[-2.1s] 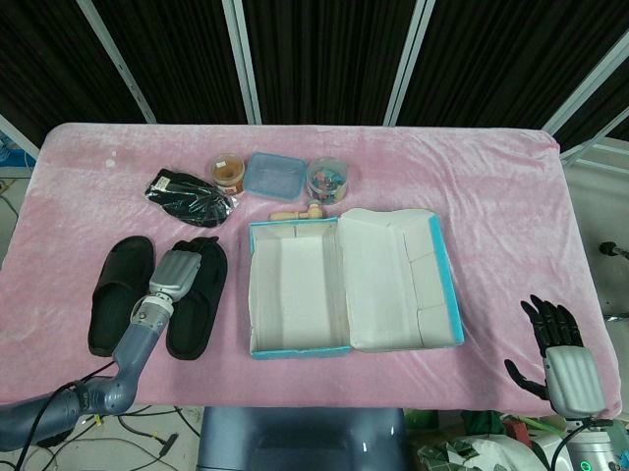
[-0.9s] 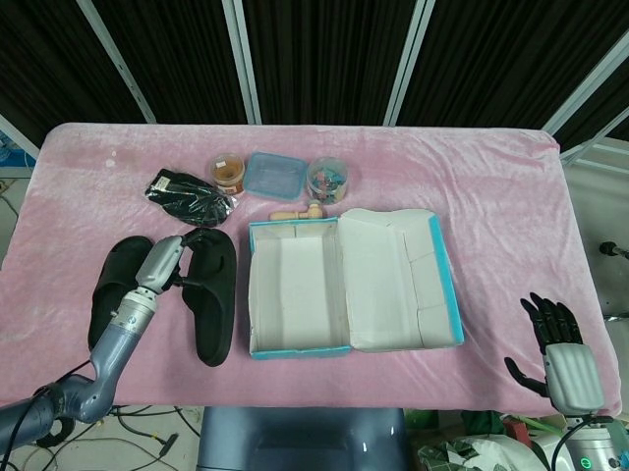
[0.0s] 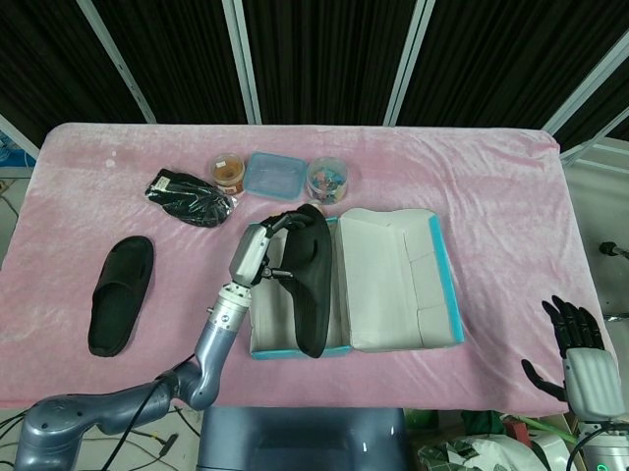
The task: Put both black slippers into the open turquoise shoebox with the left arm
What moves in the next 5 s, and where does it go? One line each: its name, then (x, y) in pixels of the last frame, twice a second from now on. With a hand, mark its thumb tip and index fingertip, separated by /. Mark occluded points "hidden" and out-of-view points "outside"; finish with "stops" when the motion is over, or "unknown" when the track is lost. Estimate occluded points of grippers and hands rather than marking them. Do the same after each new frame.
black slipper: (308, 277) (318, 275) (319, 274) (320, 282) (320, 282) (316, 277) (316, 278) (319, 287) stops
left robot hand: (297, 276)/(312, 221) (308, 277)/(323, 222) (308, 278)/(324, 223) (309, 283)/(320, 230) (310, 279)/(323, 230) (306, 278)/(323, 211) (303, 280)/(320, 218) (306, 287)/(323, 231) (297, 285)/(314, 216) (274, 281)/(290, 214) (175, 303)/(183, 232)
right robot hand: (523, 360)/(543, 301) (523, 359)/(544, 300) (525, 359)/(544, 300) (525, 359)/(544, 300) (525, 360)/(544, 300) (525, 360)/(544, 301) (526, 361)/(545, 301) (528, 362)/(548, 302) (527, 361)/(548, 302) (523, 358)/(543, 300) (512, 352)/(528, 293)

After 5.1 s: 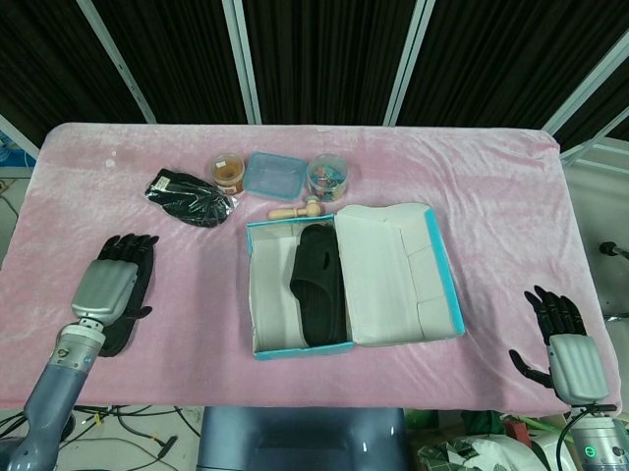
black slipper: (121, 295) (121, 295) (121, 297) (125, 304) (147, 294) (181, 271) (237, 260) (266, 267) (267, 280) (269, 282) (275, 280)
left robot hand: (151, 308)/(158, 236) (118, 306)/(118, 243) (124, 293)/(128, 236) (127, 290)/(139, 242) (139, 287)/(151, 240) (164, 270)/(178, 214) (220, 267)/(231, 203) (252, 276)/(263, 214) (255, 284)/(267, 225) (258, 284)/(269, 224) (260, 283)/(270, 218)
right robot hand: (510, 350)/(525, 291) (508, 350)/(521, 291) (510, 351)/(525, 292) (512, 351)/(527, 292) (508, 350)/(522, 291) (512, 351)/(527, 293) (519, 353)/(537, 295) stops

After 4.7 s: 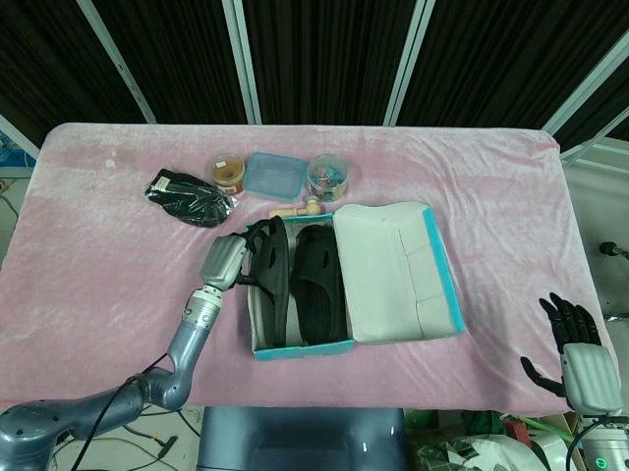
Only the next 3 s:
left robot hand: (260, 283)/(272, 222) (260, 283)/(268, 215) (250, 281)/(256, 213) (256, 270)/(261, 222) (278, 276)/(278, 236) (279, 278)/(277, 243) (266, 278)/(260, 226)

